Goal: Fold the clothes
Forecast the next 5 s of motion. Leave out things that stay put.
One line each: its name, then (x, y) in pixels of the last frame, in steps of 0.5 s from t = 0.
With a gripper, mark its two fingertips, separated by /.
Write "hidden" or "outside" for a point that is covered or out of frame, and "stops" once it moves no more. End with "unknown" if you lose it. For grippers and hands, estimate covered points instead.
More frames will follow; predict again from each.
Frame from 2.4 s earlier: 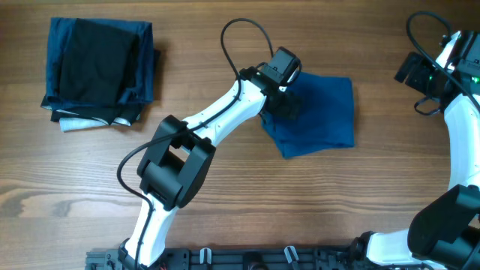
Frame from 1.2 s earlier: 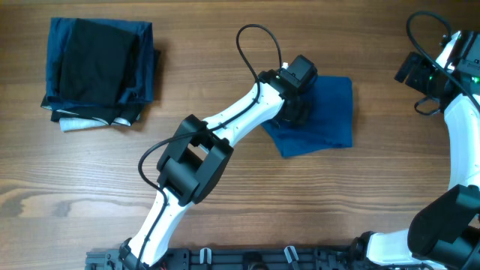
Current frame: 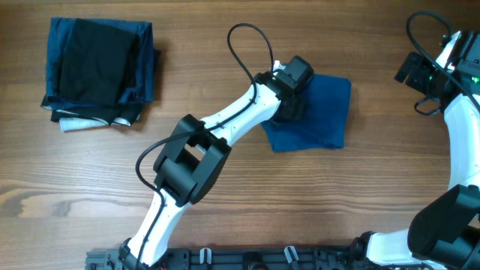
folded blue garment: (308, 113) (307, 113) (305, 113) (300, 113) (262, 81) (176, 32) (128, 5) (113, 7) (105, 20) (99, 33) (97, 39)
robot's left gripper: (259, 102)/(292, 109) (256, 105)/(288, 109) (271, 110)/(281, 111) (271, 107)/(273, 107) (256, 64)/(257, 65) outside outside outside (79, 3)/(79, 1) (76, 41)/(77, 40) (73, 73)/(91, 39)

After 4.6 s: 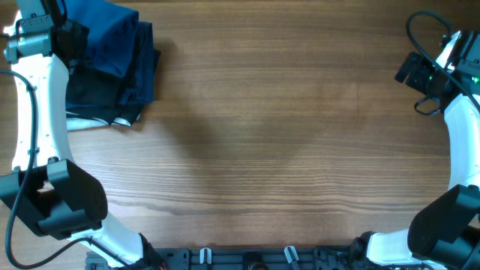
folded blue garment: (98, 35) (96, 39) (95, 44) (93, 44) (92, 45) (90, 45) stops
robot's left gripper: (72, 45)/(73, 43) (71, 66)/(89, 35) (90, 20)/(90, 20) (132, 53)/(132, 53) (69, 4)/(69, 4) (62, 51)/(62, 51) (74, 1)/(74, 1) (135, 8)/outside (132, 22)/(165, 2) stops
robot's right gripper: (402, 68)/(437, 85) (402, 68)/(437, 85) (402, 68)/(437, 85) (402, 68)/(437, 85) (402, 68)/(437, 85) (402, 68)/(437, 85) (402, 68)/(437, 85) (402, 68)/(437, 85) (402, 68)/(437, 85) (423, 44)/(471, 61) (415, 135)/(478, 129)

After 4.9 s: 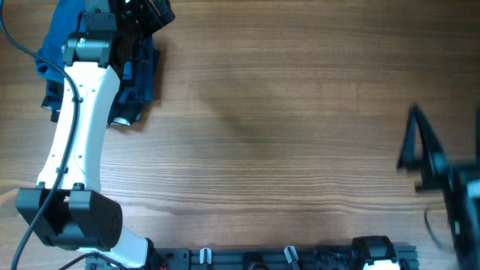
robot's left gripper: (132, 22)/(165, 2) (132, 22)/(165, 2) (132, 22)/(165, 2) (132, 22)/(165, 2) (132, 22)/(165, 2) (132, 22)/(165, 2) (132, 23)/(166, 2) (97, 36)/(138, 14) (117, 149)/(153, 136) (127, 137)/(159, 131) (121, 148)/(152, 136)
robot's right gripper: (416, 107)/outside (374, 142)/(424, 137) (352, 132)/(394, 128) (341, 136)/(379, 133) (337, 139)/(375, 137) stops

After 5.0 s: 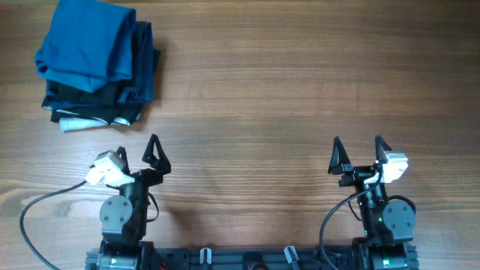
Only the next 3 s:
robot's left gripper: (121, 148)/(152, 136) (121, 144)/(162, 142) stops

